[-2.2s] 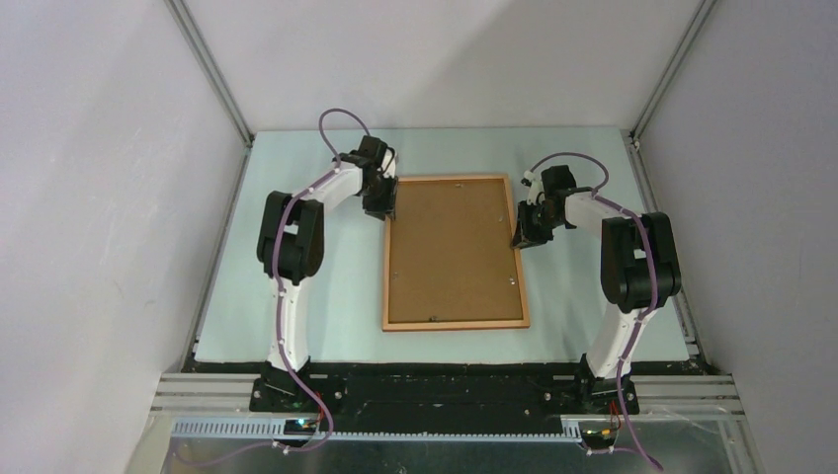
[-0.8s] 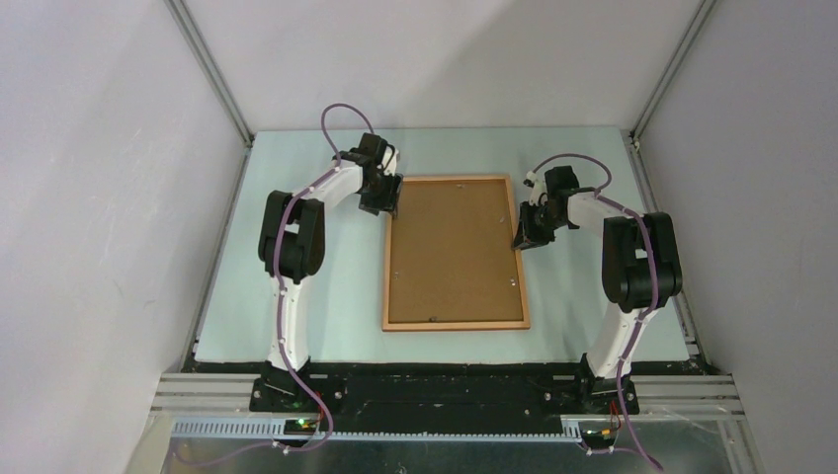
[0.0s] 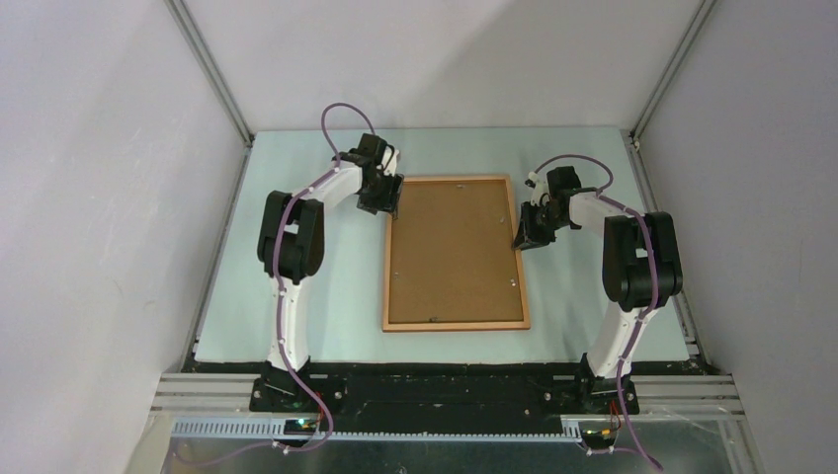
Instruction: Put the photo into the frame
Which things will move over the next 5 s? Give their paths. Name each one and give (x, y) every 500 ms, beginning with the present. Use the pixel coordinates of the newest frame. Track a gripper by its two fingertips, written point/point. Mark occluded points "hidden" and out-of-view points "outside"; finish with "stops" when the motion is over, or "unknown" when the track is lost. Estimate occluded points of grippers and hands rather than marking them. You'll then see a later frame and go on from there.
robot's left gripper: (377, 212)/(396, 215) (377, 216)/(396, 220) (380, 216)/(393, 219) (380, 209)/(393, 212) (367, 225)/(396, 231) (377, 263)/(402, 273) (380, 266)/(400, 275) (383, 268)/(399, 274) (384, 267)/(396, 273) (382, 271)/(396, 281) (378, 271)/(394, 283)

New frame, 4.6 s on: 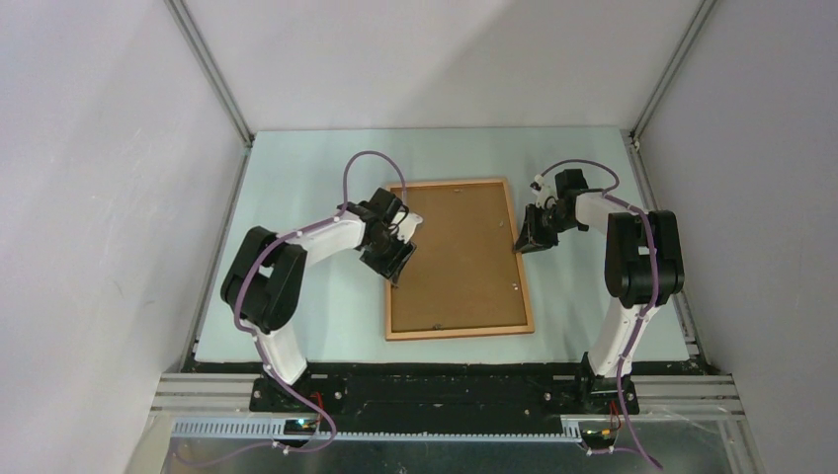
robot's left gripper: (382, 272)/(396, 282) (378, 271)/(394, 284) (372, 258)/(394, 274) (376, 237)/(399, 248) (382, 243)/(397, 249) (388, 244)/(396, 247) stops
robot's right gripper: (516, 250)/(519, 251) (516, 251)/(519, 251) (517, 251)/(520, 252) (516, 245)/(525, 248) (515, 245)/(528, 247) (520, 267)/(537, 265) (520, 284)/(536, 278) (516, 287)/(532, 281) stops

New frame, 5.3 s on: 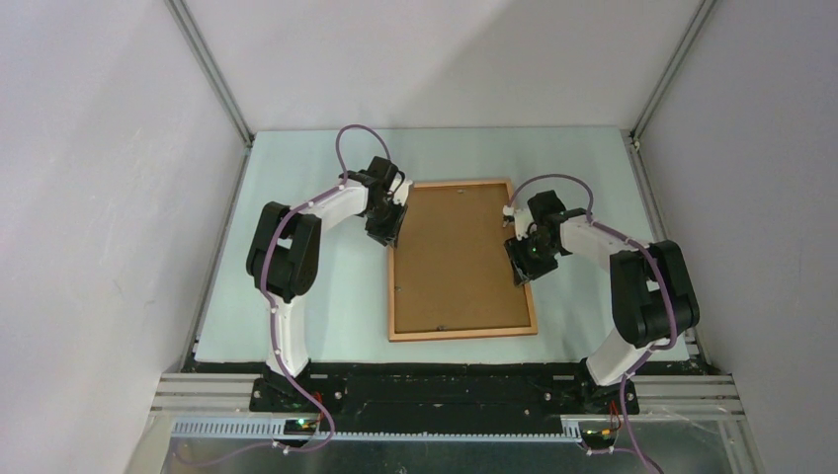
robot's right gripper: (517, 284)/(530, 278) (516, 279)/(531, 273) (514, 240)/(532, 238) (505, 223)/(523, 222) (503, 225)/(519, 225) (504, 225)/(517, 225) (509, 225)/(517, 225) (511, 223)/(516, 223) (505, 222)/(517, 222) (512, 229)/(526, 229) (518, 243)/(531, 242)

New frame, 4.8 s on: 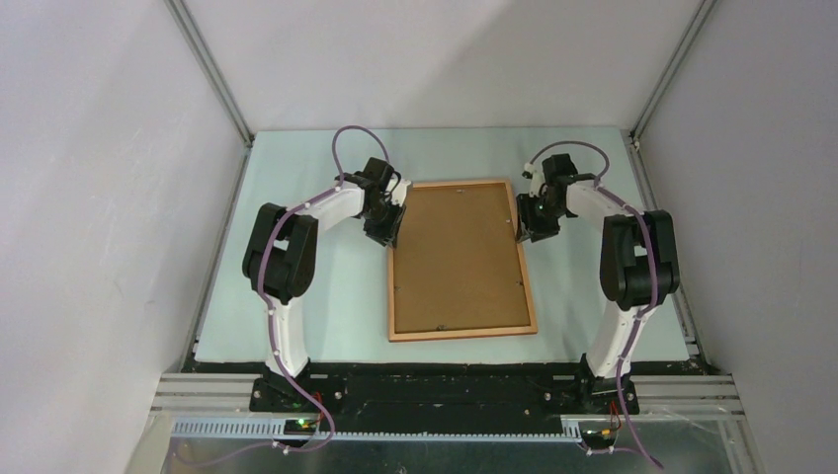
wooden picture frame: (457, 261) (457, 261) (457, 261) (457, 261) (460, 257) (463, 252) (461, 258) (449, 271) (444, 278) (445, 283) (448, 284)
robot's left gripper: (389, 245)/(395, 247) (389, 245)/(395, 247) (389, 245)/(395, 247) (389, 245)/(395, 247) (383, 246)/(398, 251) (368, 231)/(397, 242) (360, 229)/(389, 243) (355, 233)/(384, 247) (351, 233)/(380, 246) (357, 238)/(381, 247) (363, 241)/(381, 247)
robot's right gripper: (518, 240)/(531, 240) (518, 246)/(531, 245) (514, 247)/(526, 246) (514, 249)/(522, 248) (519, 245)/(519, 245) (519, 229)/(519, 229) (507, 217)/(507, 217) (481, 222)/(481, 221) (461, 223)/(461, 223) stops

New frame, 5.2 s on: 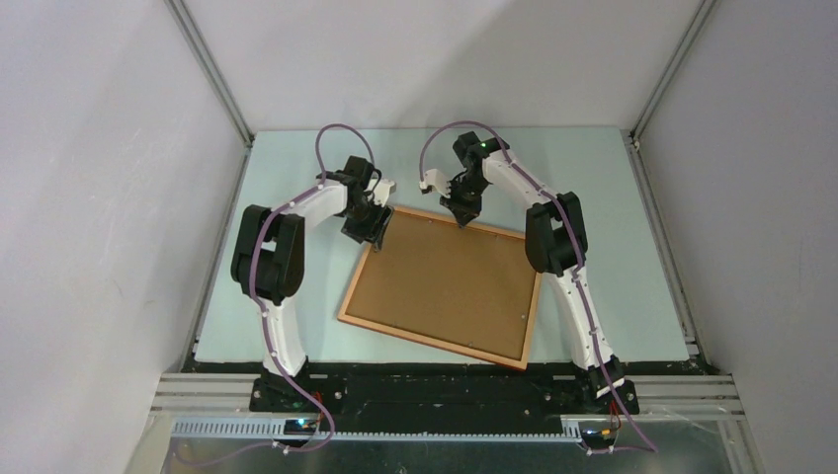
robot's right gripper: (462, 224)/(462, 224) (462, 224)/(462, 224) (462, 224)/(463, 224) (462, 224)/(462, 224) (462, 224)/(463, 224) (463, 224)/(463, 224) (465, 227)/(467, 218) (491, 229)/(504, 212) (533, 249)/(555, 244) (536, 261)/(554, 261) (537, 264)/(545, 264)

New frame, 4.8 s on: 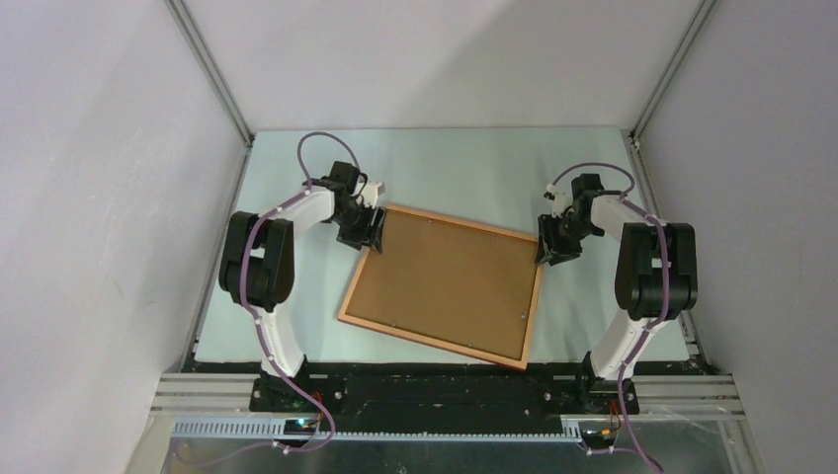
robot's left gripper: (361, 248)/(381, 252) (361, 252)/(381, 255) (362, 252)/(381, 256) (362, 251)/(381, 254) (363, 258)/(373, 259) (363, 265)/(369, 266) stops
robot's right gripper: (537, 263)/(549, 263) (538, 264)/(544, 264) (539, 251)/(544, 251) (533, 236)/(538, 235) (532, 235)/(536, 234) (529, 235)/(536, 233) (532, 254)/(551, 250) (530, 282)/(548, 275) (529, 285)/(545, 278) stops

